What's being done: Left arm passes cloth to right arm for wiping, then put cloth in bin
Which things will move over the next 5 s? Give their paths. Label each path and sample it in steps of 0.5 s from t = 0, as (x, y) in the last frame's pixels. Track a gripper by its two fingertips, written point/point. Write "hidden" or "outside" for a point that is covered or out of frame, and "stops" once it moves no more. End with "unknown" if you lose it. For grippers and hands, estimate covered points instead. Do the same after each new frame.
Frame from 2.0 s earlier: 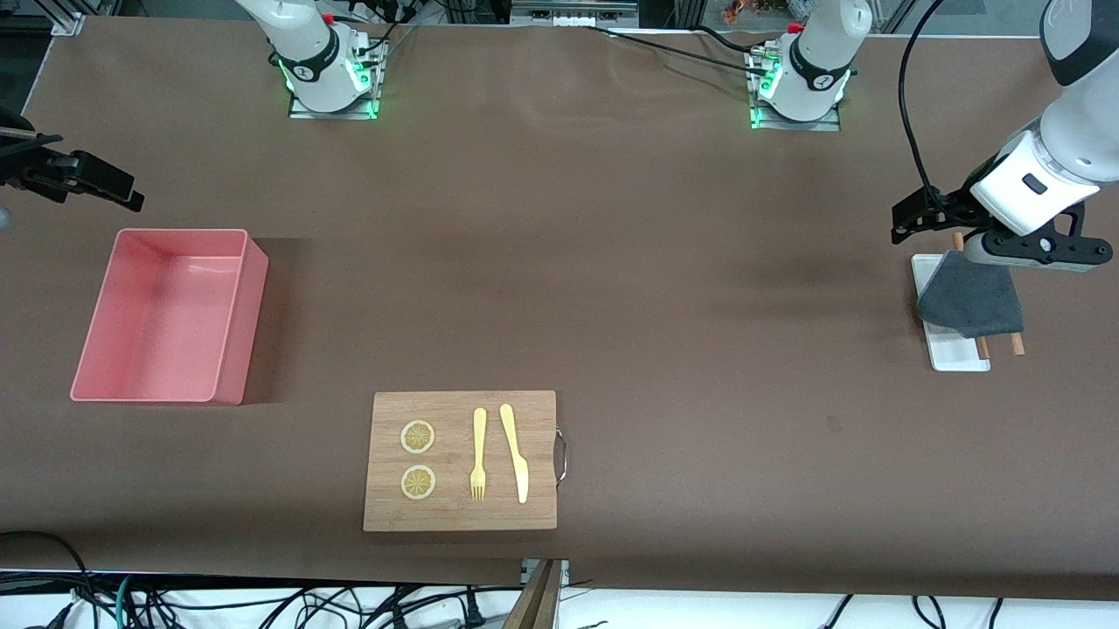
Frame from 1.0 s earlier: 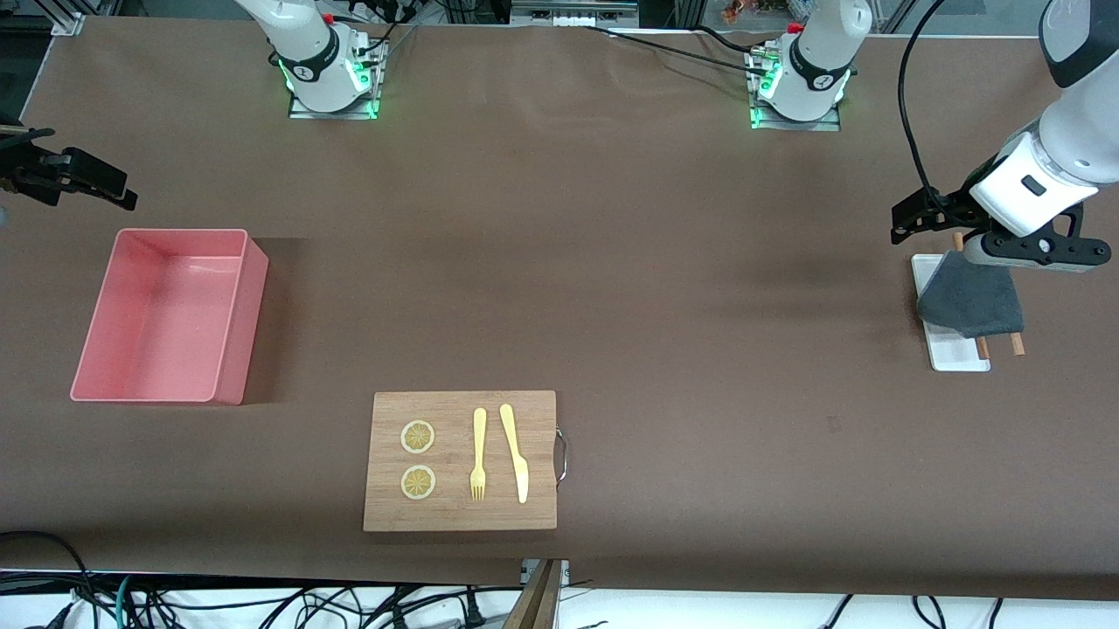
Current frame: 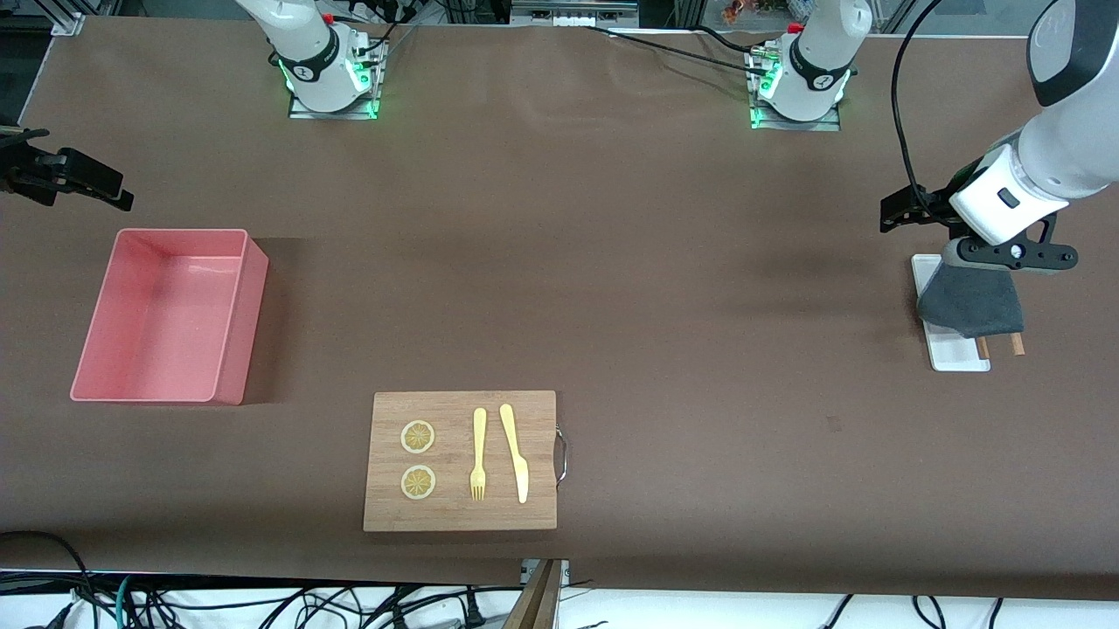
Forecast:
robot's left gripper: (884, 225)/(948, 231) (876, 215)/(937, 225) (894, 217)/(951, 244) (891, 258)/(936, 295) (884, 304)/(924, 339) (899, 313)/(938, 345) (904, 305)/(939, 339) (910, 299)/(943, 332) (919, 297)/(936, 314) (918, 291)/(919, 292) (928, 286)/(929, 287)
robot's right gripper: (56, 199)/(127, 204) (53, 200)/(124, 205) (53, 200)/(124, 205) (52, 204)/(123, 209) (53, 209)/(124, 214) (57, 220)/(127, 226) (63, 223)/(132, 228) (85, 235)/(152, 240) (102, 234)/(167, 243) (134, 232)/(195, 250) (196, 246)/(242, 273)

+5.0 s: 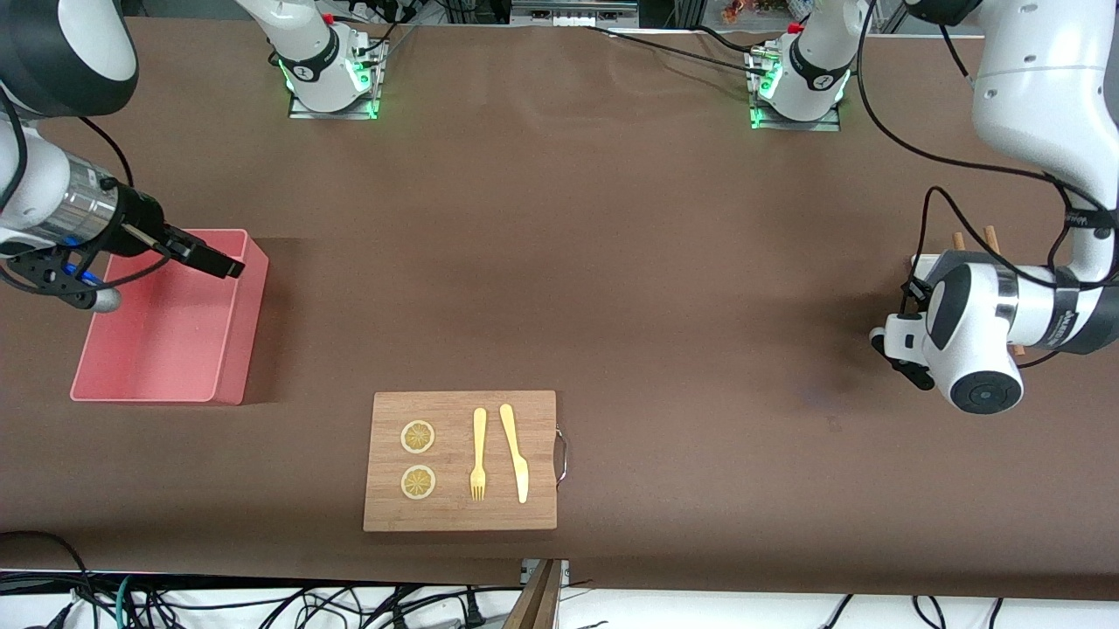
grey and red cloth: (955, 292) (909, 294) (828, 287) (729, 281) (628, 286) (576, 282) (569, 277) (573, 279) (581, 286) (575, 289) (542, 275)
robot's left gripper: (927, 288)/(927, 289) (928, 268)/(929, 269) (854, 243)/(855, 243) (710, 245)/(712, 245) (610, 260)/(612, 260) (566, 257)/(567, 257) (557, 250)/(558, 250) (558, 251)/(559, 251) (559, 252)/(560, 252) (554, 255)/(566, 252) (552, 266)/(599, 252)
robot's right gripper: (190, 244)/(237, 270) (270, 256)/(305, 292) (347, 270)/(372, 314) (411, 278)/(428, 327) (469, 279)/(481, 328) (501, 270)/(515, 318) (514, 253)/(529, 300) (522, 236)/(540, 280) (536, 247)/(540, 256) (540, 250)/(541, 251) (530, 236)/(531, 237)

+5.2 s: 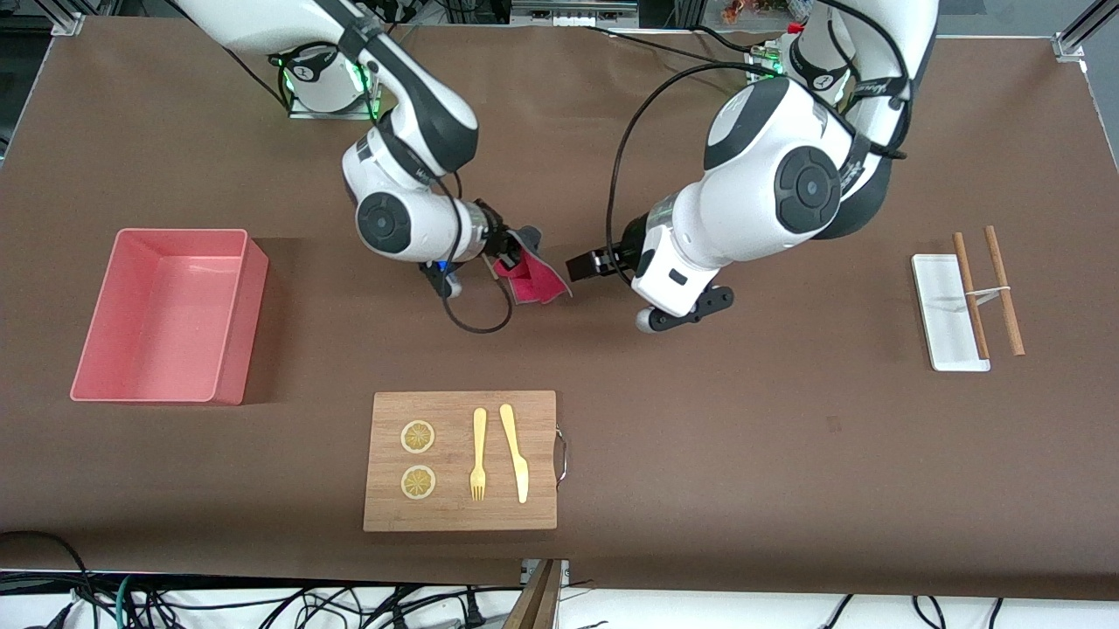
grey and red cloth: (530, 269) (480, 286) (410, 298) (356, 304) (357, 309) (407, 316) (460, 316) (485, 312) (431, 303) (327, 281) (223, 259)
robot's left gripper: (573, 272)/(626, 258) (642, 271)/(702, 262) (766, 234)/(835, 232) (895, 248)/(965, 260) (927, 229)/(995, 240) (919, 231)/(987, 240) (909, 232)/(976, 242) (905, 231)/(973, 242) (899, 230)/(966, 241) (898, 230)/(965, 241) (889, 229)/(956, 241)
robot's right gripper: (514, 238)/(515, 238) (434, 276)/(435, 276) (358, 294)/(358, 294) (285, 303)/(286, 303) (313, 305)/(314, 305) (407, 303)/(408, 303) (478, 299)/(479, 299) (497, 304)/(497, 305) (384, 316)/(385, 317) (308, 315)/(309, 315) (205, 256)/(207, 256)

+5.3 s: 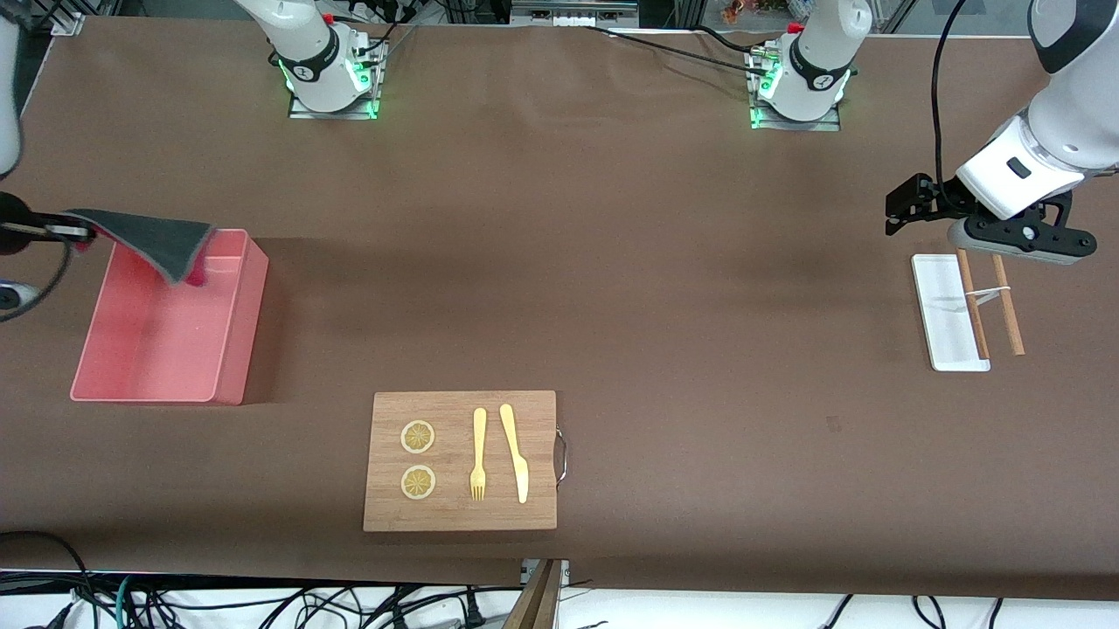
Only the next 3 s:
grey and red cloth: (157, 245) (174, 273) (192, 301) (198, 301) (203, 306) stops
robot's right gripper: (96, 231)/(97, 231) (92, 258)/(93, 258) (158, 303)/(159, 303) (151, 315)/(177, 316) (82, 276)/(140, 276) (58, 241)/(126, 235) (19, 208)/(96, 204)

